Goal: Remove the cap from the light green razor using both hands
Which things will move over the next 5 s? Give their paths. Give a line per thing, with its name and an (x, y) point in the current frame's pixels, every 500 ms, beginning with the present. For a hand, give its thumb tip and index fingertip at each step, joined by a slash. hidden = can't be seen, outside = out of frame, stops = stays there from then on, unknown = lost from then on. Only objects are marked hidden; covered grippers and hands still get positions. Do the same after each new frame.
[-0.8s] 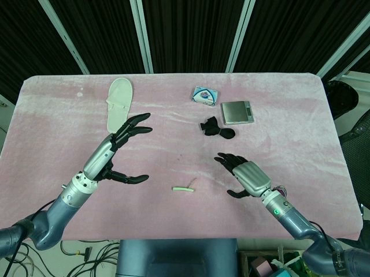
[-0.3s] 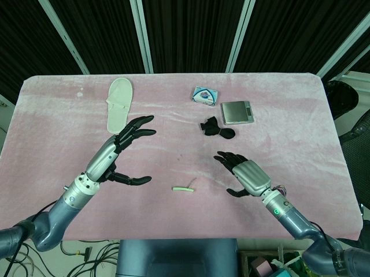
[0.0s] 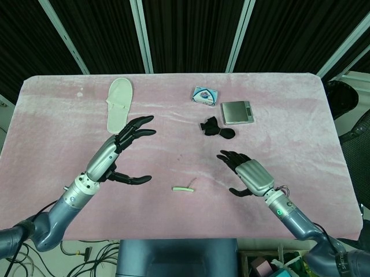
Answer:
light green razor: (183, 189) (183, 189) (183, 189) (183, 189) (183, 189) (183, 189) (183, 189) (182, 184) (184, 172) (184, 164) (185, 166)
pale green razor cap: (191, 183) (191, 183) (191, 183) (191, 183) (191, 183) (191, 183) (191, 184) (192, 182) (195, 171) (196, 163) (197, 165)
left robot hand: (151, 177)/(156, 132) (145, 167)/(148, 128) (152, 178)/(161, 151) (169, 192)/(177, 171) (174, 192)/(179, 178) (177, 191)/(180, 184) (177, 190)/(179, 187) (176, 184)/(179, 180) (179, 171)/(182, 168) (179, 163)/(181, 160) (180, 164)/(182, 161)
right robot hand: (230, 189)/(217, 156) (246, 179)/(235, 145) (272, 156)/(267, 119) (263, 156)/(257, 119) (252, 159)/(243, 125) (249, 161)/(240, 127) (252, 161)/(243, 128) (251, 164)/(241, 130) (237, 168)/(225, 137) (217, 174)/(205, 150) (205, 174)/(195, 156)

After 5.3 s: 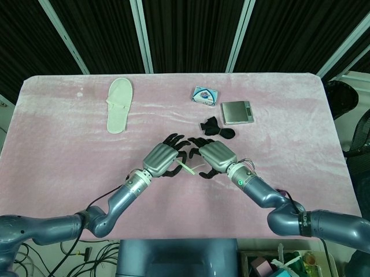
light green razor: (186, 167) (185, 168) (185, 168) (186, 168) (186, 168) (183, 167) (169, 162) (159, 166) (159, 172) stops
pale green razor cap: (198, 167) (198, 167) (197, 168) (198, 168) (199, 168) (204, 167) (226, 163) (224, 173) (216, 175) stops
left robot hand: (181, 166)/(183, 163) (180, 166)/(183, 163) (180, 167)/(183, 164) (181, 167)/(183, 164) (182, 167)/(184, 164) (178, 166)/(181, 163) (163, 161)/(166, 158) (153, 165)/(156, 162) (152, 171)/(155, 162) (142, 169)/(149, 133) (78, 182)/(74, 145)
right robot hand: (199, 174)/(191, 158) (198, 172)/(192, 163) (197, 170)/(195, 164) (198, 169)/(196, 165) (199, 169)/(198, 166) (203, 167)/(203, 164) (226, 163)/(225, 160) (224, 174)/(223, 171) (224, 182)/(220, 169) (245, 173)/(238, 135) (288, 191)/(290, 151)

